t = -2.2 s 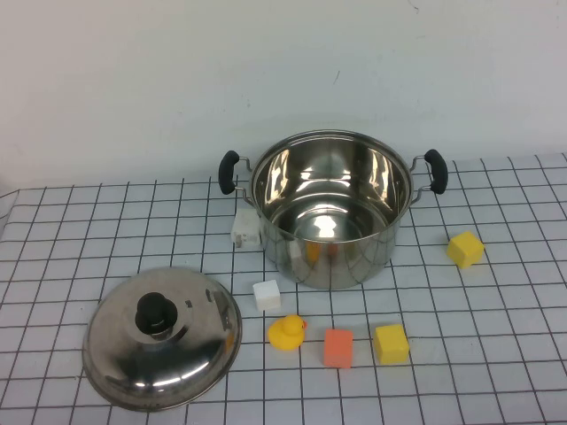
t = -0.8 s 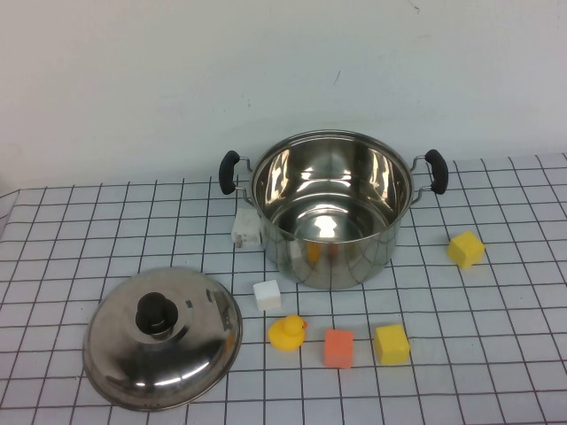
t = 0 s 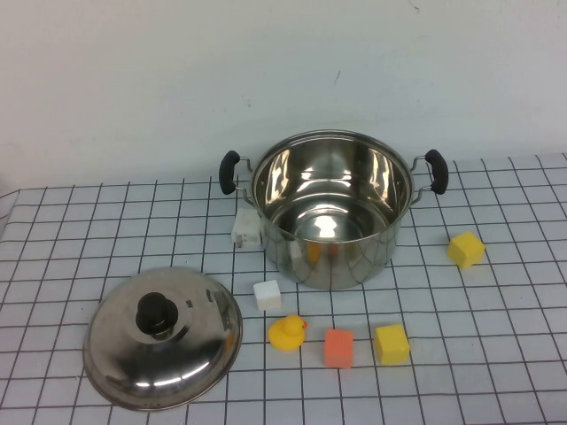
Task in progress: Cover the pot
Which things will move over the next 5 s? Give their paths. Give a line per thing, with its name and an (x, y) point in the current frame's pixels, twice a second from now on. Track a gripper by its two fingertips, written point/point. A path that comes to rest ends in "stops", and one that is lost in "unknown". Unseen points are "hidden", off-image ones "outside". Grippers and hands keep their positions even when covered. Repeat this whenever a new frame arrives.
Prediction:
steel lid with black knob: (162, 338) (162, 338) (162, 338) (162, 338) (162, 338) (163, 327) (164, 319) stops
robot's left gripper: outside (0, 219)/(1, 219) (94, 306)/(94, 306) (138, 335)/(149, 336) (122, 314)/(166, 313) (142, 317)/(166, 315) (115, 260)/(115, 260) (144, 265)/(144, 265) (148, 341)/(167, 340) (132, 312)/(175, 305) (136, 272)/(176, 268)

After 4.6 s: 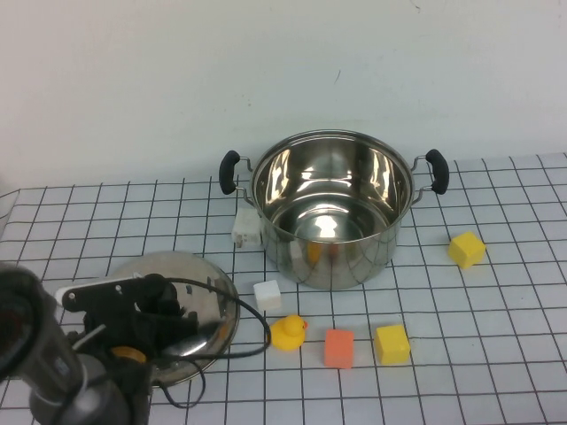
steel lid with black knob: (164, 319) (164, 319) (164, 319) (180, 281) (206, 219) (232, 157) (261, 142) (290, 159) (320, 176) (333, 181) (335, 179)
robot's left gripper: (123, 303)/(165, 295) (138, 275)/(177, 271) (141, 289)/(169, 285) (141, 284)/(165, 280) (110, 204)/(138, 201) (159, 96)/(188, 96) (290, 94)/(316, 97) (320, 126)/(343, 130) (327, 137)/(350, 142) (327, 130)/(351, 135) (327, 137)/(350, 141)

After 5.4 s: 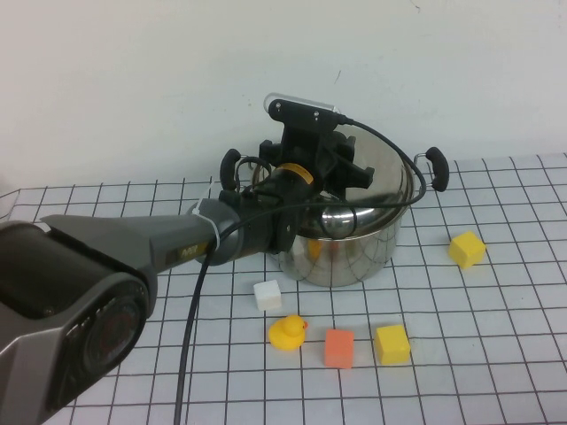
robot's left gripper: (327, 136)/(350, 141) (325, 137)/(353, 141) (313, 115)/(352, 122) outside outside outside outside outside outside outside outside

